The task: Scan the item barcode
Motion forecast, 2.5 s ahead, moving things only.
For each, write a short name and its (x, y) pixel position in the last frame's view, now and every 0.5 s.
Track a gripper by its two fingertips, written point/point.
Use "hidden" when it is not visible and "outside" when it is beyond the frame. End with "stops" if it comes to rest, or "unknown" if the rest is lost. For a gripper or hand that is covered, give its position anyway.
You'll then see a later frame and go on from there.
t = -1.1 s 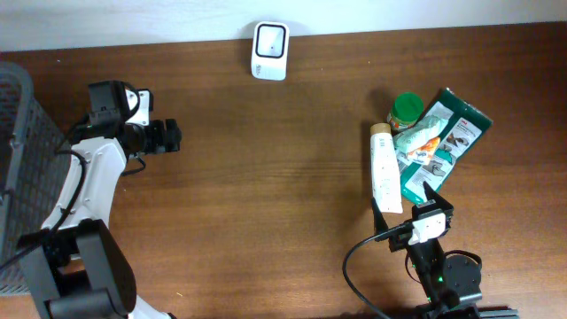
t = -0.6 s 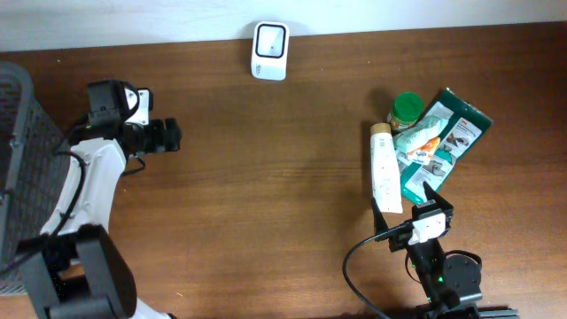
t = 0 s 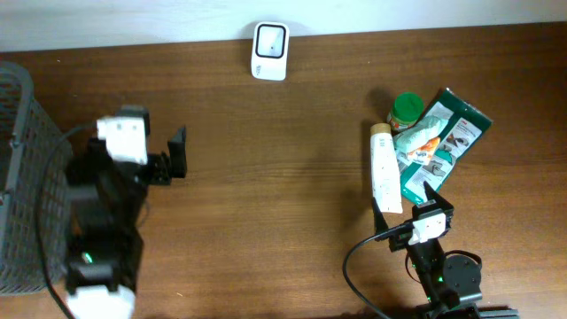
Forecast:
robot's left gripper: (125, 128)/(179, 131) (144, 191)/(195, 196) (149, 203)/(198, 207) stops

